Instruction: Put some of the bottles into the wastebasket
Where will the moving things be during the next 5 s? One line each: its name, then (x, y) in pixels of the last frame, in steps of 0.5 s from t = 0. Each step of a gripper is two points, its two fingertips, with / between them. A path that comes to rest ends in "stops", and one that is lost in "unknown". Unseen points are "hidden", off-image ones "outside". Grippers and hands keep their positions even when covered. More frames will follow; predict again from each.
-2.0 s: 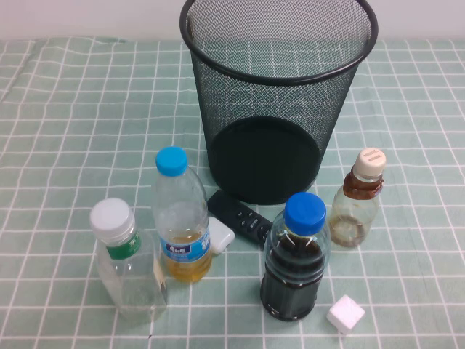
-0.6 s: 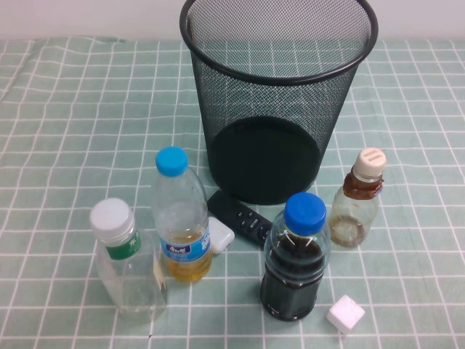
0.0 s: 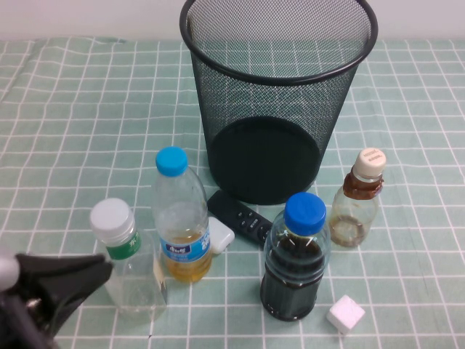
clear bottle with white cap and green neck label: (129, 262) (129, 262) (130, 261) (129, 262) (73, 190) (56, 85) (249, 27) (286, 98) (269, 116) (251, 124) (257, 122)
robot's left gripper: (142, 319)/(142, 319) (134, 219)/(180, 257) (153, 227)/(201, 258) (139, 231)/(180, 253) (149, 254)/(176, 274) outside outside (362, 72)/(381, 85) (331, 85)/(361, 101) outside (140, 22)/(140, 23)

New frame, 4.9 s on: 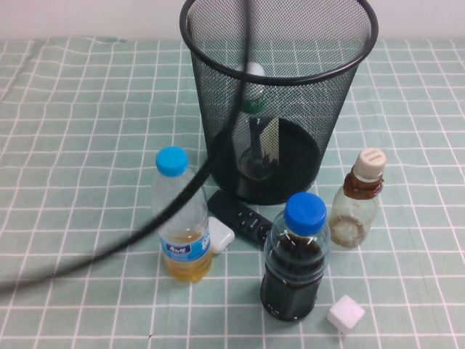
clear bottle with white cap and green neck label: (256, 122) (258, 120) (258, 119) (257, 119) (260, 119) (260, 118) (269, 122) (299, 132) (275, 124) stops
small bottle with cream cap and brown neck band: (357, 199) (357, 199) (357, 199) (355, 203) hidden hidden (241, 54) (260, 112) (232, 109) (236, 141) (236, 141)
robot's left gripper: outside (63, 268)/(63, 268) (73, 341)/(73, 341) outside stops
robot's right gripper: outside (409, 149)/(416, 145) (372, 164)/(408, 146) (354, 183)/(370, 174) outside outside (243, 26)/(260, 21) (270, 63)/(291, 56) outside outside outside

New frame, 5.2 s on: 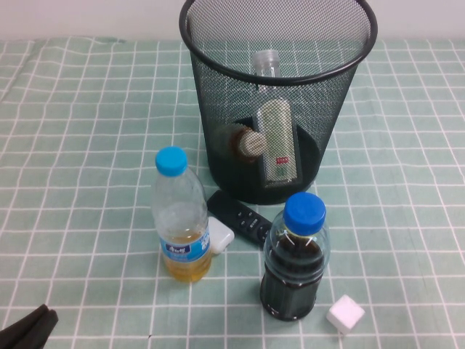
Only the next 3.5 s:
robot's left gripper: outside outside outside (47, 319)/(47, 319) outside stops

